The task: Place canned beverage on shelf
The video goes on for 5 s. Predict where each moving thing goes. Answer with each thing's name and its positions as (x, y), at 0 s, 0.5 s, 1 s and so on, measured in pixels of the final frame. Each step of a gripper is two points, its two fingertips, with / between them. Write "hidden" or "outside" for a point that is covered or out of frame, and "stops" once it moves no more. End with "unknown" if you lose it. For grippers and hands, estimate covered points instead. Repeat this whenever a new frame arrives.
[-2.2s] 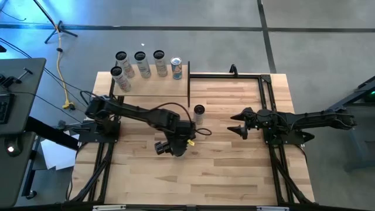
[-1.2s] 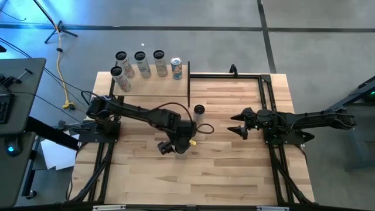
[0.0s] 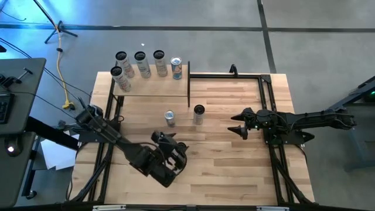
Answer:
tall silver can with black lid: (180, 151) (180, 151) (180, 150) (180, 150) (180, 150) (179, 149) (178, 148) (178, 148) (178, 148) (175, 148) (171, 147)
robot's left gripper: (177, 133)/(188, 145) (178, 140)/(190, 149) (179, 145)/(190, 155) (178, 143)/(190, 154) (174, 139)/(185, 148) (175, 140)/(185, 148) (175, 140)/(185, 147) (175, 139)/(185, 147) (175, 140)/(185, 147) (176, 141)/(183, 146) (176, 143)/(182, 149)

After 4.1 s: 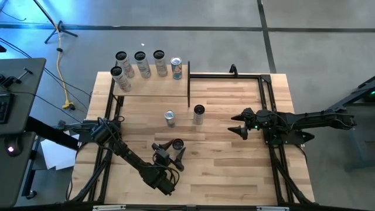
tall silver can with black lid: (178, 148) (174, 148) (171, 147) (167, 146) (156, 119) (147, 97) (142, 86) (144, 83) stops
robot's left gripper: (175, 140)/(185, 147) (176, 141)/(183, 146) (175, 144)/(182, 150) (166, 138)/(172, 145) (153, 110)/(161, 115) (142, 90)/(150, 92) (137, 80)/(145, 80) (138, 77)/(147, 77) (140, 77)/(149, 76) (139, 77)/(150, 76) (136, 76)/(148, 75)

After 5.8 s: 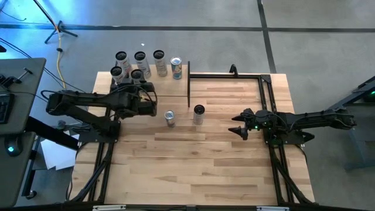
robot's left gripper: (129, 72)/(141, 71) (129, 72)/(141, 71) (129, 67)/(142, 66) (137, 63)/(151, 68) (139, 73)/(149, 78) (129, 72)/(138, 79) (133, 70)/(142, 78) (133, 68)/(141, 76) (133, 68)/(141, 76) (136, 70)/(144, 77) (137, 70)/(143, 77)

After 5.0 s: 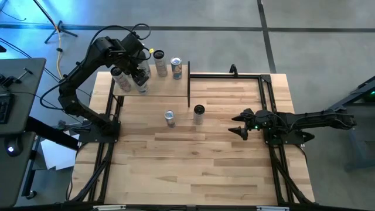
robot's left gripper: (137, 70)/(143, 77) (138, 70)/(142, 78) (142, 70)/(143, 79) (144, 72)/(143, 81) (144, 73)/(142, 82) (143, 72)/(140, 82) (143, 70)/(140, 81) (143, 69)/(139, 82) (145, 68)/(140, 80) (148, 71)/(142, 84) (157, 82)/(152, 95)

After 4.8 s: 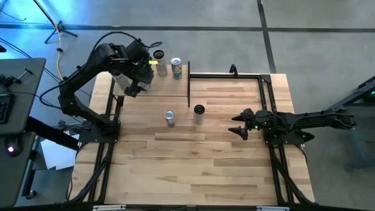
robot's left gripper: (152, 75)/(147, 88) (170, 96)/(165, 109) (184, 110)/(183, 124) (181, 125)/(188, 137) (177, 126)/(187, 135) (176, 129)/(186, 138) (172, 130)/(182, 137) (168, 127)/(178, 132) (164, 120)/(174, 124) (164, 112)/(175, 116) (164, 110)/(175, 113)

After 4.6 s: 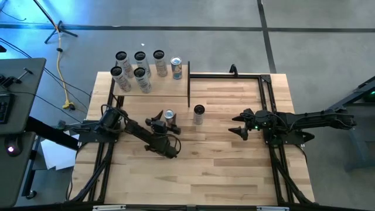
small silver can: (170, 118) (170, 118) (170, 118) (171, 118) (172, 118) (172, 121) (171, 120) (171, 120) (171, 121) (174, 117) (180, 103)
robot's left gripper: (164, 111)/(175, 114) (164, 111)/(175, 114) (164, 112)/(175, 115) (167, 113)/(176, 116) (168, 113)/(174, 115) (168, 115)/(176, 118) (165, 109)/(178, 113) (166, 109)/(177, 111) (169, 111)/(176, 113) (173, 109)/(181, 111) (178, 92)/(186, 94)

